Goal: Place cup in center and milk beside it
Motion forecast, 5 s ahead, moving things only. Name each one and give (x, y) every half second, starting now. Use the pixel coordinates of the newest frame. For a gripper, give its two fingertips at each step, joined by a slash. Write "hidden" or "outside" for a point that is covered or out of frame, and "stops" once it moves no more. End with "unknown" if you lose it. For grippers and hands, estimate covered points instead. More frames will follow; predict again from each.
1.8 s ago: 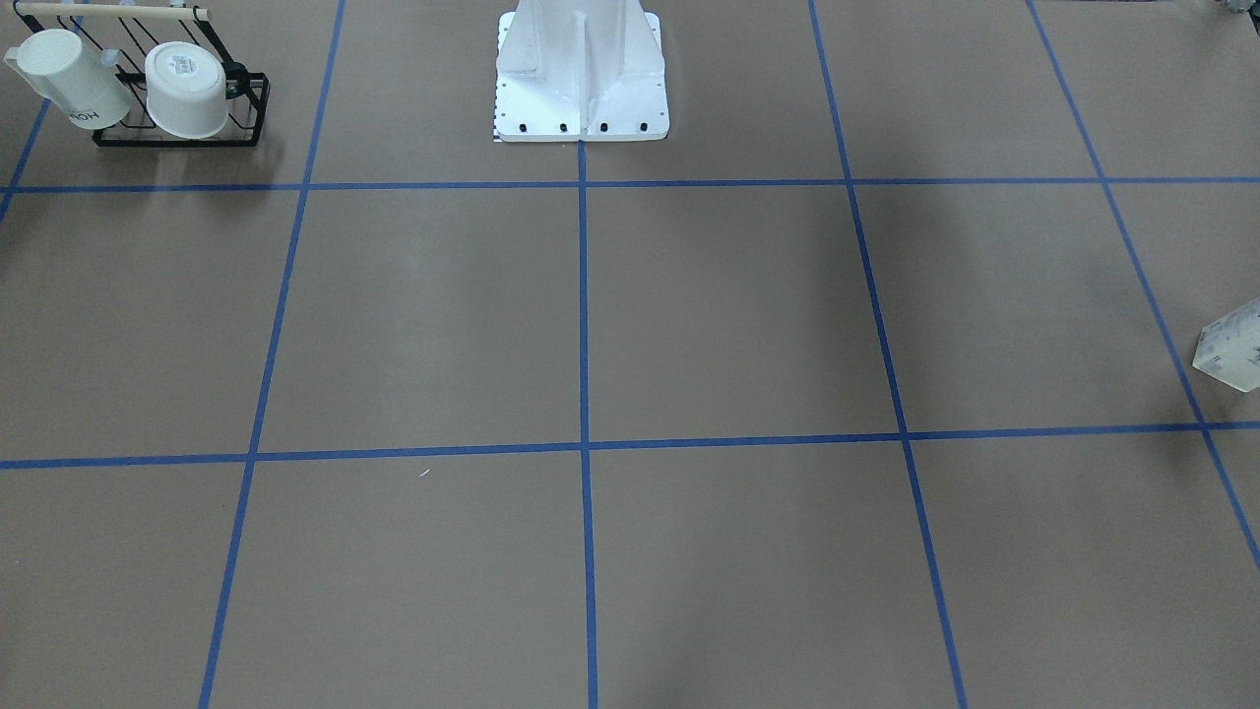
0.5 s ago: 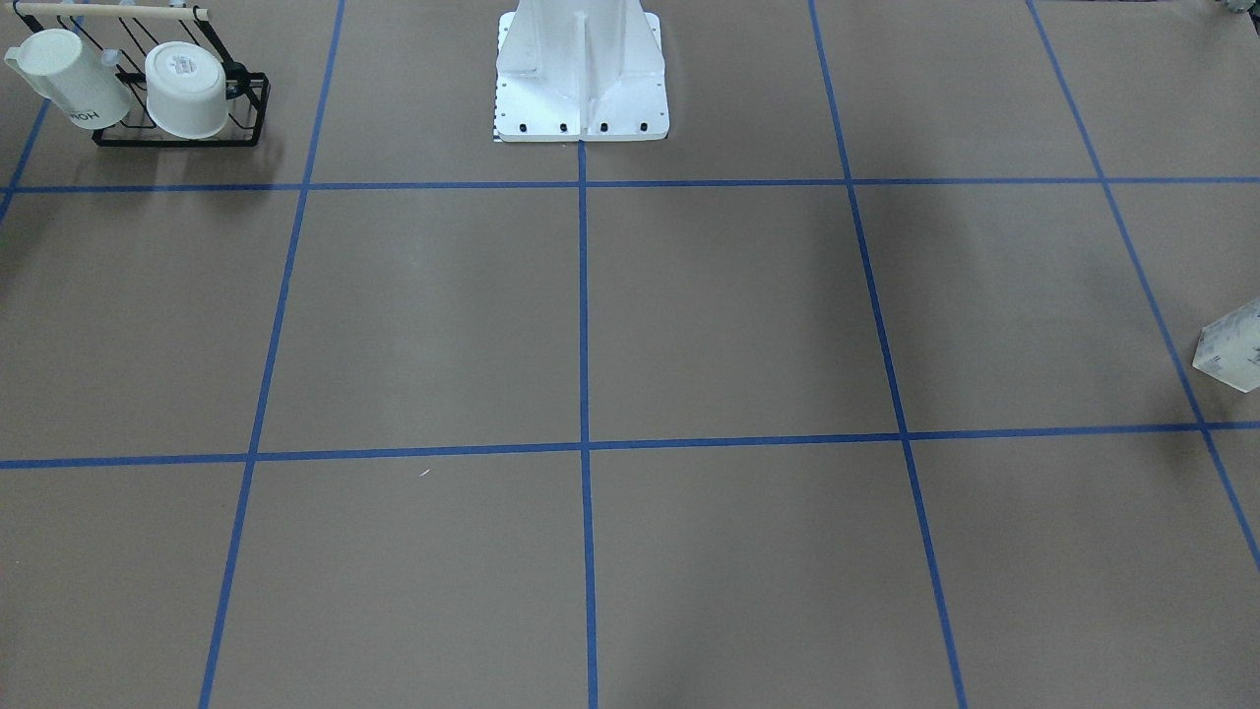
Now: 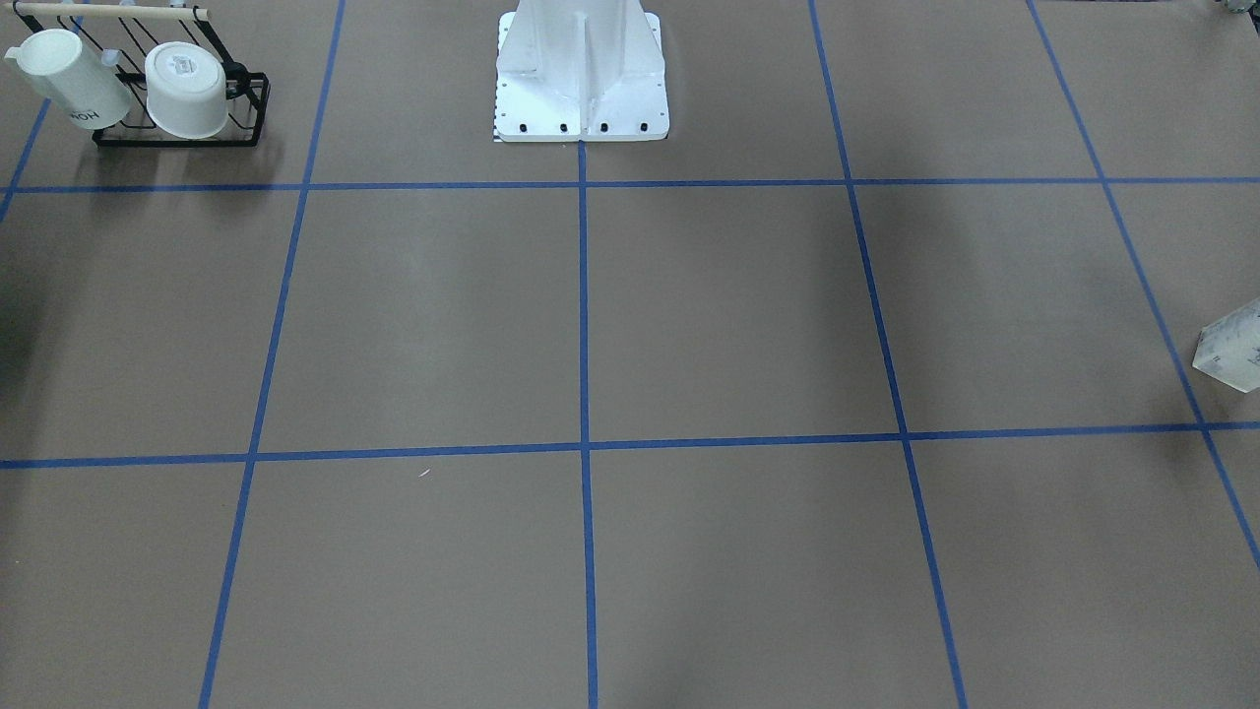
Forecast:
white cup: hidden (161, 416) (316, 408) (487, 400) (542, 403) (548, 411) stops
left gripper: outside (108, 412)/(92, 423) (282, 400)/(266, 412) (475, 386)/(457, 400) (525, 383)/(509, 400) (517, 385)/(503, 405) (457, 388)/(447, 413) (230, 398)/(231, 426) (136, 392)/(136, 417) (64, 383)/(61, 405) (20, 376)/(16, 396)

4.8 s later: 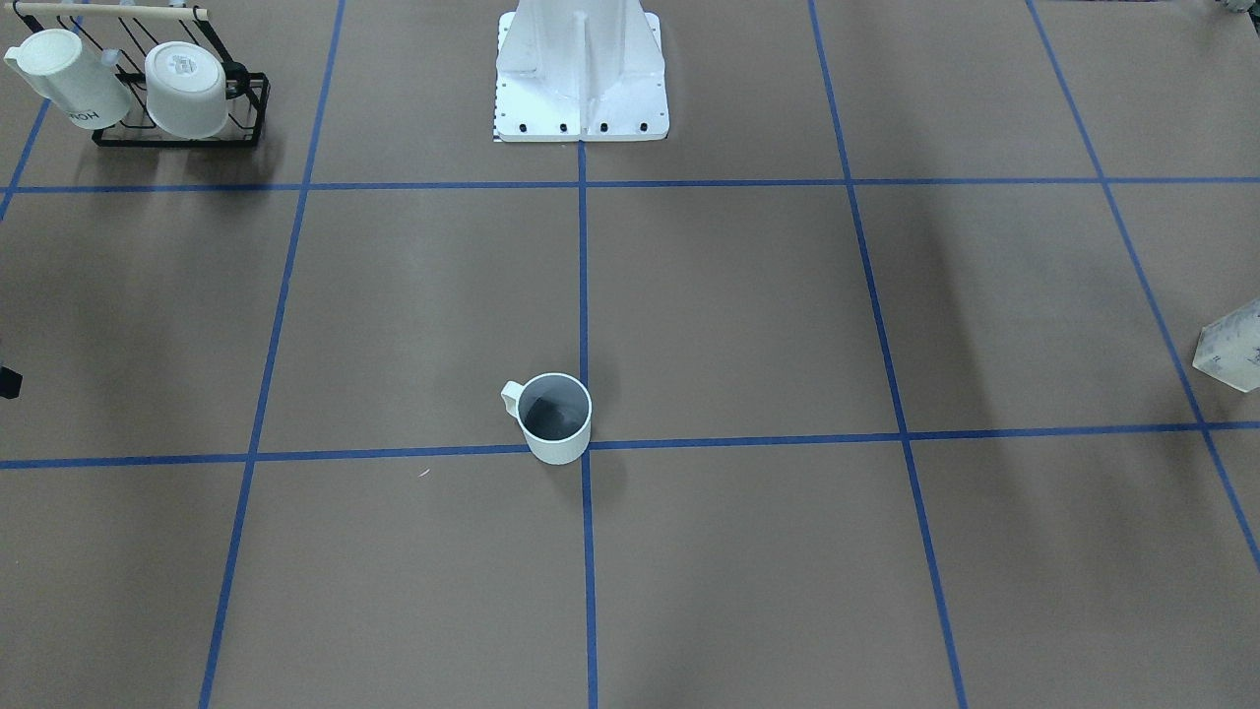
blue and white milk carton: (1232, 347) (1232, 347) (1232, 347) (1233, 348) (1234, 352) (1231, 355) (1180, 360) (1128, 366) (960, 371) (756, 376) (711, 382)
left gripper: (20, 378)/(16, 398) (20, 374)/(16, 394) (21, 372)/(16, 392) (23, 373)/(17, 392) (27, 373)/(21, 393) (29, 374)/(23, 394) (26, 370)/(21, 391) (23, 366)/(19, 387) (19, 358)/(15, 378) (15, 348)/(12, 366) (14, 346)/(10, 364)
right gripper: outside outside outside outside outside outside outside (1134, 341)/(1205, 351) (974, 342)/(1043, 356) (748, 344)/(815, 364) (695, 347)/(763, 364)

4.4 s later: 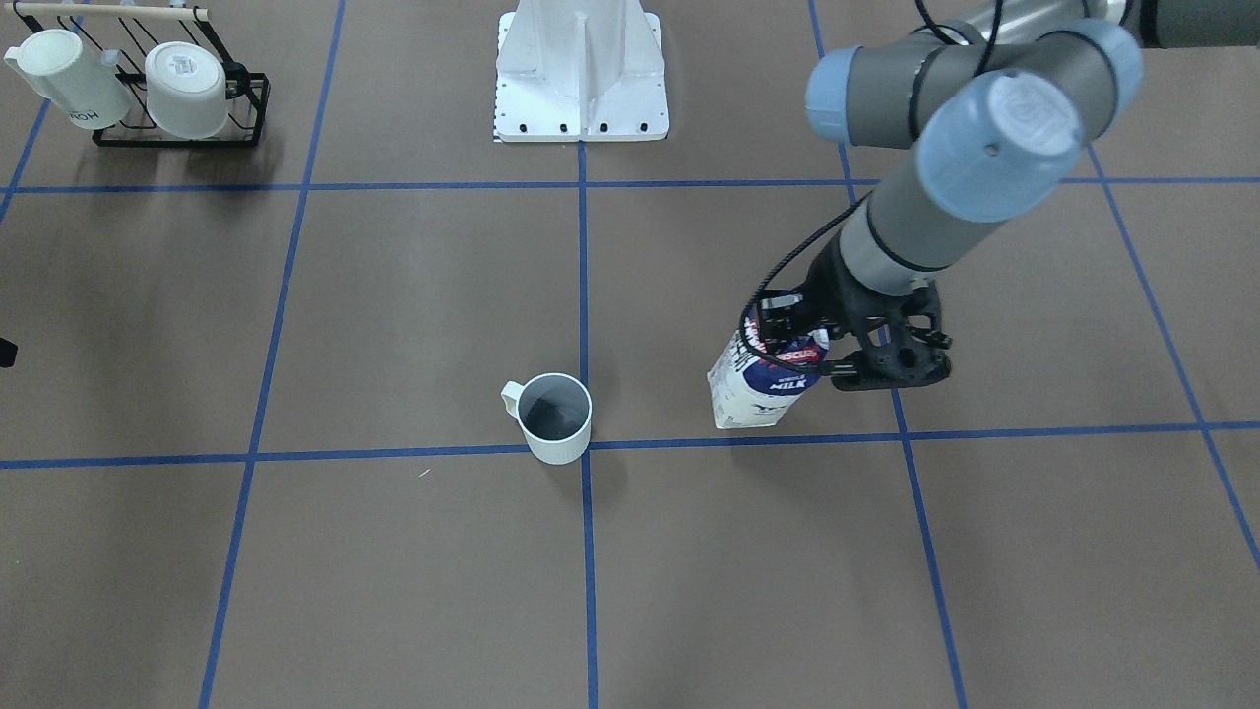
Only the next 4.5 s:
blue and white milk carton: (766, 374) (721, 381) (676, 387) (631, 394) stops
right gripper: (760, 343)/(827, 364) (706, 347)/(774, 364) (653, 351)/(721, 364) (600, 354)/(668, 364) (842, 323)/(921, 334) (1090, 291)/(1180, 302) outside outside outside outside

